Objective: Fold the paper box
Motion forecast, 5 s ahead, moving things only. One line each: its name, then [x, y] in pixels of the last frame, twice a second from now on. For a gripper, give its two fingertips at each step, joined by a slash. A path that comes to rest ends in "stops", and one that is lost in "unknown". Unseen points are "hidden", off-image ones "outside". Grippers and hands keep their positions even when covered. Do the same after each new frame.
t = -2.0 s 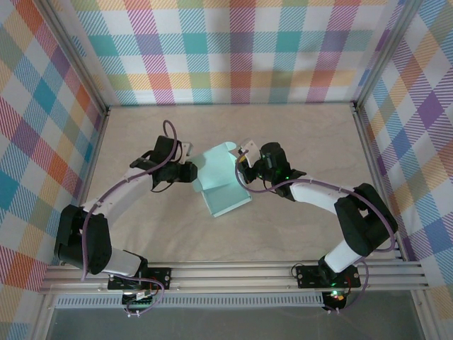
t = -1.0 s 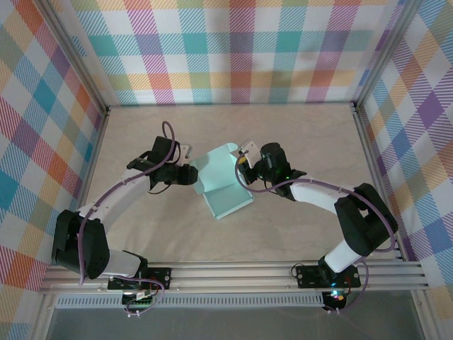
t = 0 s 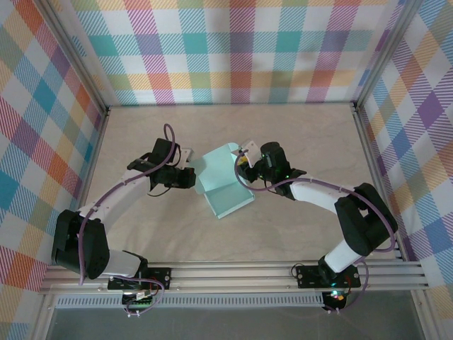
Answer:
mint green paper box: [223, 182] [218, 183] [220, 186] [222, 187] [222, 185] [226, 178] [233, 173] [234, 177] [234, 182] [234, 186] [234, 188]
robot's left gripper: [193, 180]/[193, 180] [192, 182]/[192, 182] [194, 182]/[194, 182] [195, 183]/[195, 183] [196, 182]/[196, 182] [201, 170]/[201, 170] [210, 166]/[210, 166] [213, 167]/[213, 167] [213, 175]/[213, 175] [213, 179]/[213, 179] [215, 180]/[215, 180]
robot's right gripper: [236, 165]/[240, 161] [237, 161]/[250, 148] [242, 172]/[247, 165] [242, 172]/[245, 167] [243, 168]/[243, 168] [247, 159]/[248, 159] [252, 161]/[252, 161] [254, 168]/[254, 168] [253, 174]/[253, 174] [255, 179]/[255, 179] [258, 181]/[258, 181]

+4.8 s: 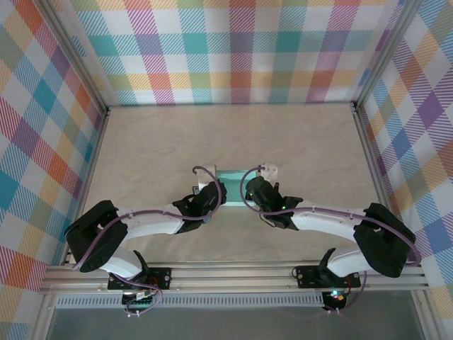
robot's left gripper: [214, 179]/[214, 179] [215, 180]/[215, 180] [213, 185]/[213, 185] [209, 184]/[209, 184] [207, 186]/[210, 186] [200, 190]/[226, 193] [209, 197]/[233, 209] [194, 179]/[212, 178] [203, 186]/[211, 183] [202, 187]/[207, 185] [202, 186]/[207, 184]
robot's right gripper: [257, 180]/[257, 180] [258, 183]/[258, 183] [255, 187]/[258, 188] [254, 186]/[276, 186] [255, 162]/[276, 169] [241, 174]/[261, 181] [239, 177]/[255, 181] [241, 180]/[251, 181] [240, 180]/[252, 182] [240, 176]/[253, 183] [238, 173]/[249, 181]

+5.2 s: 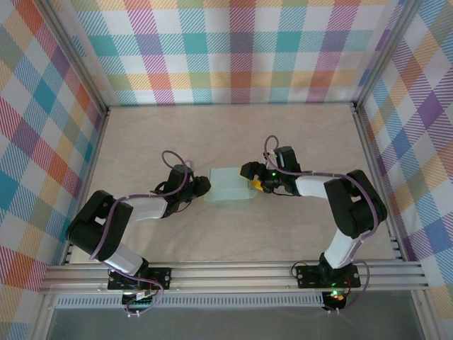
mint green paper box: [230, 184] [230, 183] [230, 180] [236, 172] [246, 160] [247, 164] [247, 165] [247, 165] [247, 167] [246, 175] [242, 190]
robot's left gripper: [203, 185]/[207, 183] [203, 184]/[207, 182] [201, 185]/[207, 182] [182, 180]/[202, 178] [207, 173]/[227, 191] [219, 166]/[233, 182] [224, 164]/[234, 175] [225, 167]/[231, 174] [225, 170]/[230, 177] [222, 179]/[226, 188] [217, 194]/[222, 203]
robot's right gripper: [240, 174]/[251, 183] [240, 177]/[249, 187] [238, 174]/[243, 181] [245, 171]/[248, 177] [257, 158]/[260, 165] [257, 160]/[259, 166] [257, 162]/[259, 169] [258, 162]/[259, 169] [258, 160]/[260, 170] [268, 156]/[276, 168] [269, 173]/[282, 168]

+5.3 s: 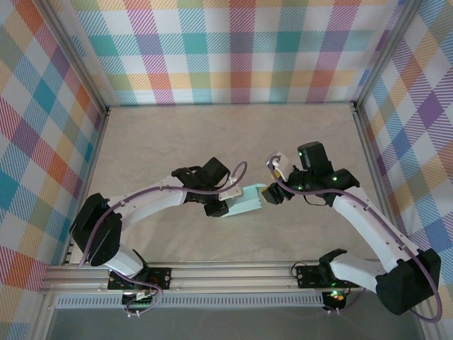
robot's left gripper: [221, 200]/[224, 209] [219, 203]/[222, 212] [219, 203]/[222, 212] [219, 203]/[222, 212] [219, 202]/[222, 211] [224, 201]/[227, 210] [227, 199]/[231, 208] [227, 199]/[231, 208] [222, 192]/[230, 207] [216, 190]/[228, 204] [216, 193]/[222, 199]
robot's right gripper: [262, 191]/[272, 177] [262, 187]/[265, 179] [259, 191]/[261, 186] [259, 189]/[259, 189] [258, 188]/[258, 188] [263, 187]/[263, 187] [266, 189]/[266, 189] stops

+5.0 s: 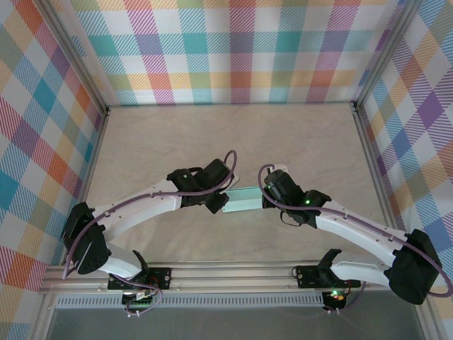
robot's left gripper: [216, 193]/[222, 199] [218, 192]/[221, 195] [218, 192]/[222, 196] [219, 194]/[221, 196] [220, 194]/[220, 194] [222, 190]/[222, 190] [223, 188]/[223, 188] [224, 185]/[224, 185] [224, 185]/[224, 185] [224, 188]/[224, 188] [224, 191]/[224, 191]

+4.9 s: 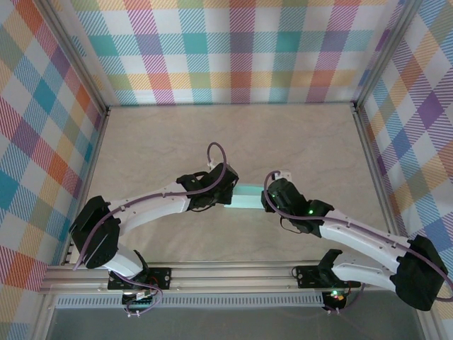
mint green paper box: [246, 196] [246, 196] [245, 197] [246, 198] [250, 196] [255, 189] [255, 181] stops
robot's left gripper: [224, 191]/[224, 191] [224, 191]/[224, 191] [223, 191]/[225, 192] [217, 198]/[228, 200] [226, 196]/[230, 196] [230, 189]/[234, 189] [233, 178]/[237, 178] [235, 178]/[238, 178] [235, 178]/[239, 178] [236, 178]/[239, 178] [235, 179]/[243, 179]
robot's right gripper: [264, 194]/[270, 193] [261, 184]/[279, 186] [255, 185]/[269, 189] [256, 187]/[268, 191] [257, 186]/[270, 191] [260, 177]/[274, 183] [260, 166]/[274, 173] [263, 165]/[278, 172] [270, 172]/[277, 177] [269, 173]/[281, 180] [268, 178]/[279, 186]

